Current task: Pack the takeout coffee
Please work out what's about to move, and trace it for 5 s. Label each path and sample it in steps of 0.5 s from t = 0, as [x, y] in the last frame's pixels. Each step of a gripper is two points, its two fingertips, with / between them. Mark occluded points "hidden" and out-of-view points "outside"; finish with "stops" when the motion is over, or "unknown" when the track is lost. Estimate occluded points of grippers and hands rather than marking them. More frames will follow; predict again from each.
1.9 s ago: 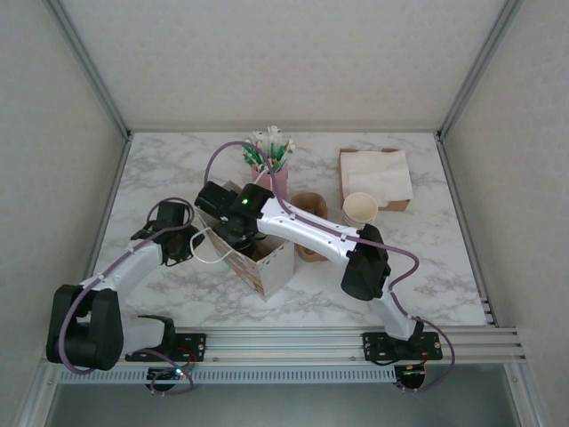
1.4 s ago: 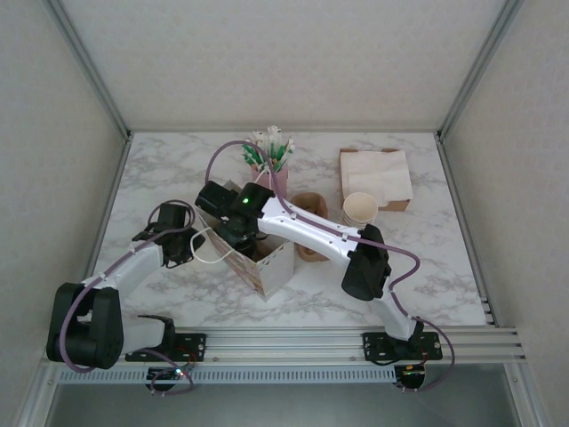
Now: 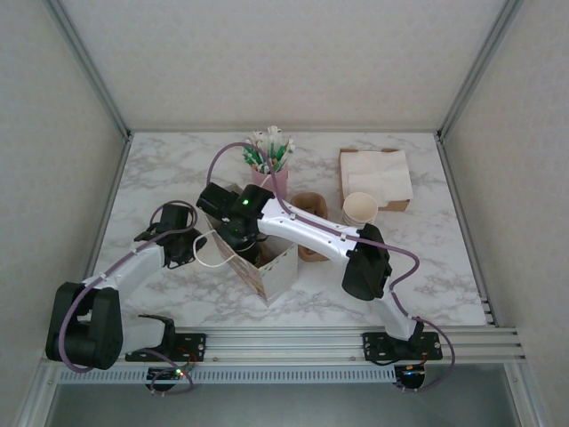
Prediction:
white paper bag: [252, 245] [252, 245] [253, 247] [254, 249] [256, 251] [260, 255] [262, 257] [259, 253] [257, 249] stops
robot's left gripper: [192, 249]/[200, 241] [193, 249]/[201, 242] [193, 249]/[201, 242] [192, 249]/[200, 242] [192, 249]/[200, 242] [190, 249]/[198, 241] [189, 243]/[197, 235] [186, 233]/[194, 224] [184, 229]/[194, 220] stops
robot's right gripper: [231, 241]/[249, 229] [229, 240]/[247, 228] [231, 241]/[249, 230] [230, 243]/[248, 232] [231, 244]/[250, 234] [235, 249]/[258, 235] [235, 246]/[261, 232] [233, 246]/[264, 230] stops

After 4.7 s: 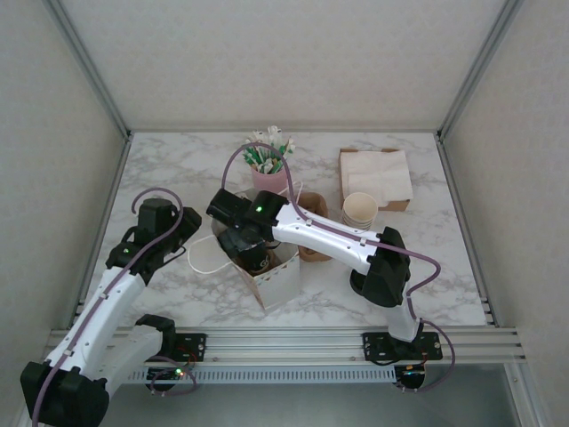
robot's left gripper: [182, 228]/[194, 216] [181, 227]/[196, 214] [180, 228]/[197, 214] [179, 228]/[196, 213] [178, 225]/[196, 211] [177, 222]/[194, 208] [178, 217]/[191, 207] [182, 216]/[190, 210] stops
robot's right gripper: [234, 244]/[265, 228] [234, 241]/[266, 225] [232, 239]/[265, 222] [233, 234]/[267, 217] [237, 219]/[271, 203] [256, 168]/[279, 159] [298, 130]/[314, 130] [282, 143]/[292, 143] [278, 147]/[287, 147] [278, 142]/[279, 142] [281, 132]/[281, 132]

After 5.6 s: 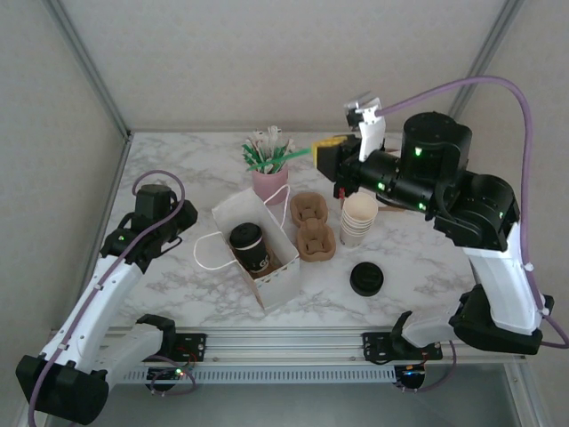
green straw: [282, 158] [281, 236] [271, 249] [267, 242] stops
white napkin: [378, 177] [378, 177] [378, 177] [378, 177] [378, 177] [377, 177] [367, 172] [349, 160] [330, 148] [275, 173] [251, 196]
robot's right gripper: [313, 147]/[313, 147] [289, 207]/[297, 199] [300, 161]/[324, 151] [397, 152]/[424, 162] [404, 181]/[422, 195] [401, 188]/[413, 197] [407, 189]/[408, 190] [403, 163]/[404, 163] [352, 111]/[352, 111] [266, 149]/[267, 149] [235, 171]/[236, 171]

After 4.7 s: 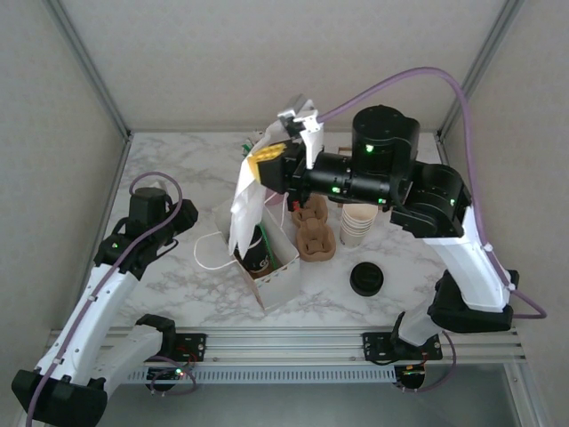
white napkin: [254, 182] [249, 203] [255, 212] [261, 221] [257, 234] [249, 246] stops
robot's left gripper: [177, 214]/[190, 207] [177, 214]/[190, 207] [177, 214]/[190, 207] [177, 214]/[190, 207] [178, 215]/[191, 208] [178, 215]/[191, 208] [152, 203]/[181, 188] [123, 204]/[156, 183] [132, 218]/[163, 204] [146, 216]/[178, 206] [157, 211]/[187, 204]
robot's right gripper: [250, 162]/[250, 161] [238, 179]/[238, 178] [239, 206]/[239, 205] [260, 204]/[261, 204] [251, 239]/[251, 239] [258, 239]/[267, 220] [297, 177]/[330, 156] [406, 157]/[441, 170] [394, 198]/[425, 208] [382, 202]/[412, 208] [380, 200]/[410, 206]

